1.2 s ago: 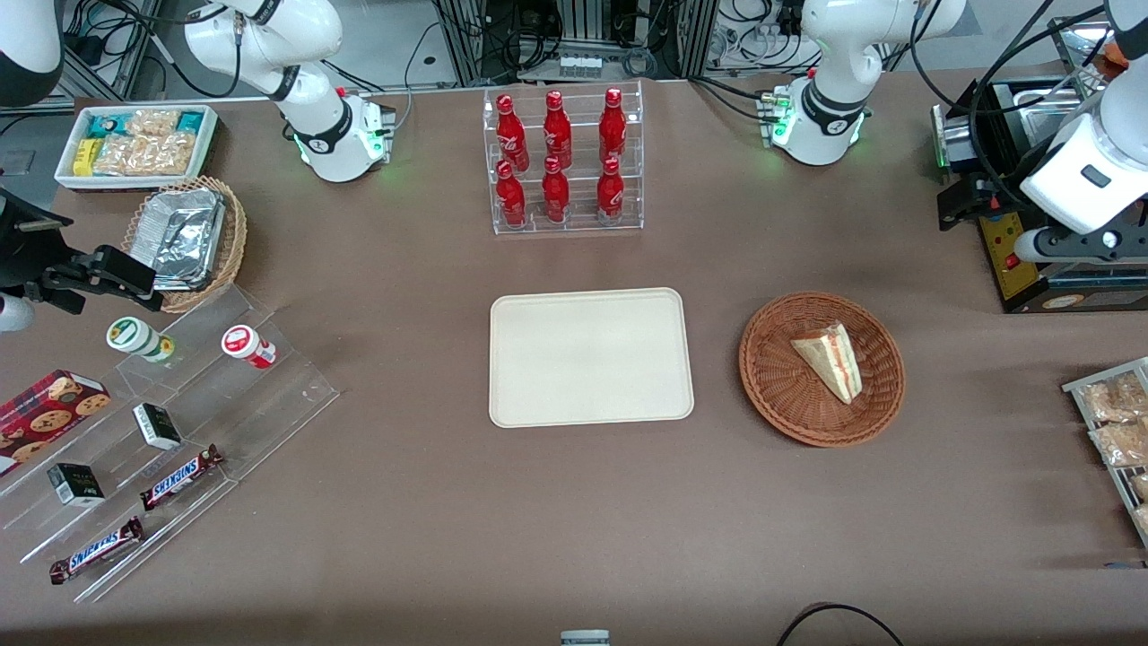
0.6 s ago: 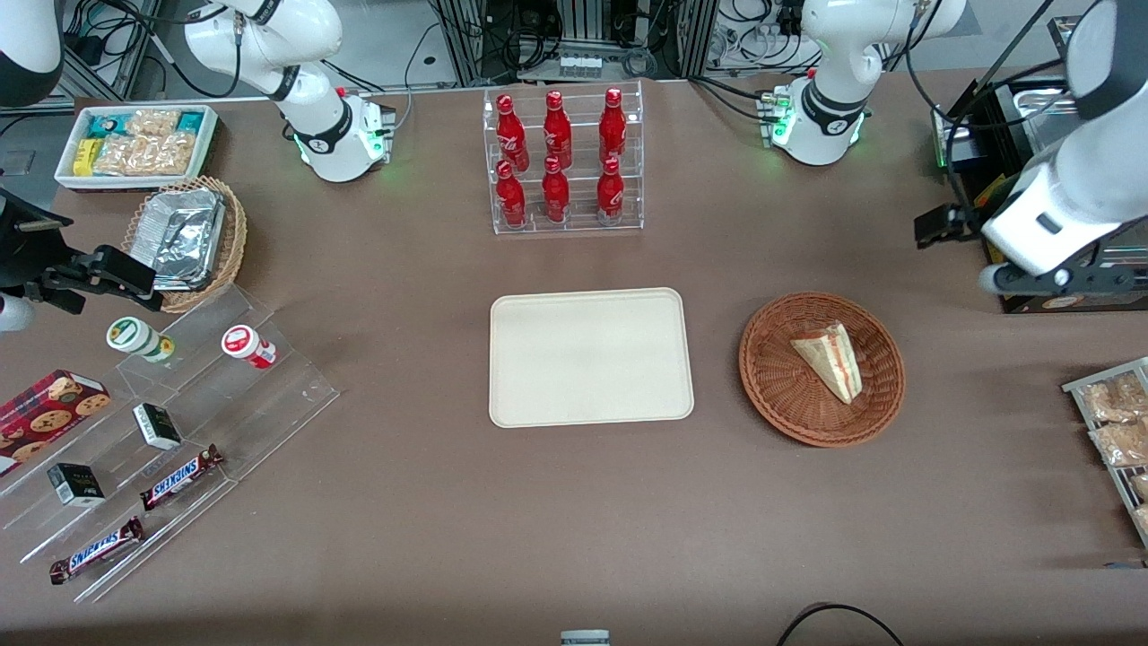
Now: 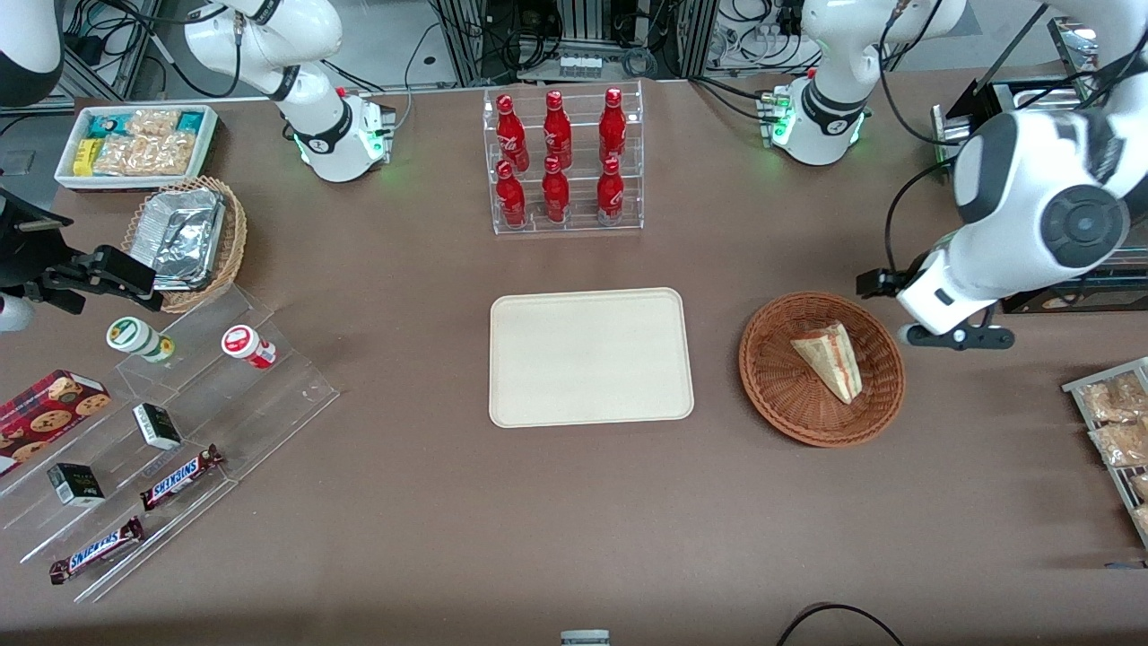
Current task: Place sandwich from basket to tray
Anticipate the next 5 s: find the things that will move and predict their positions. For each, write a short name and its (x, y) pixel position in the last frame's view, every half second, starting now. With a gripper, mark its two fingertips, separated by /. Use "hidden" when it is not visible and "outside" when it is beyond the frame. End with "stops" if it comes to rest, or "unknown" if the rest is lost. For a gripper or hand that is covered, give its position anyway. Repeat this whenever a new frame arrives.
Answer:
triangular sandwich: (829, 361) (829, 361) (829, 361) (827, 358) (825, 355) (822, 351) (752, 348) (668, 349) (610, 357) (587, 359) (583, 358)
gripper: (866, 292)/(926, 293) (839, 321)/(891, 316) (825, 342)/(866, 318) (815, 353)/(845, 320) (815, 349)/(832, 330) (823, 335)/(831, 327) (751, 309)/(759, 306) (660, 313)/(667, 311) (601, 328)/(607, 325) (580, 332)/(586, 330) (570, 337)/(595, 328)

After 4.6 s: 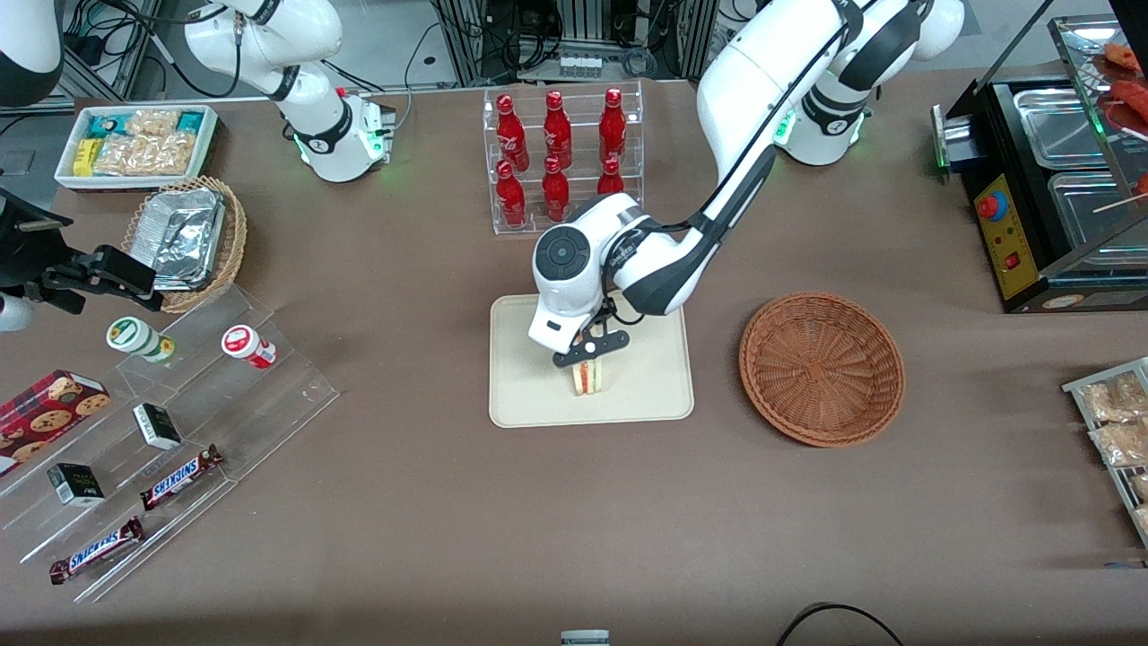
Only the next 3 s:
gripper: (579, 331)/(585, 329) (567, 339)/(598, 328) (570, 325)/(618, 307) (630, 317)/(683, 299) (739, 320)/(799, 309) (811, 273)/(877, 270) (887, 228)/(958, 236)

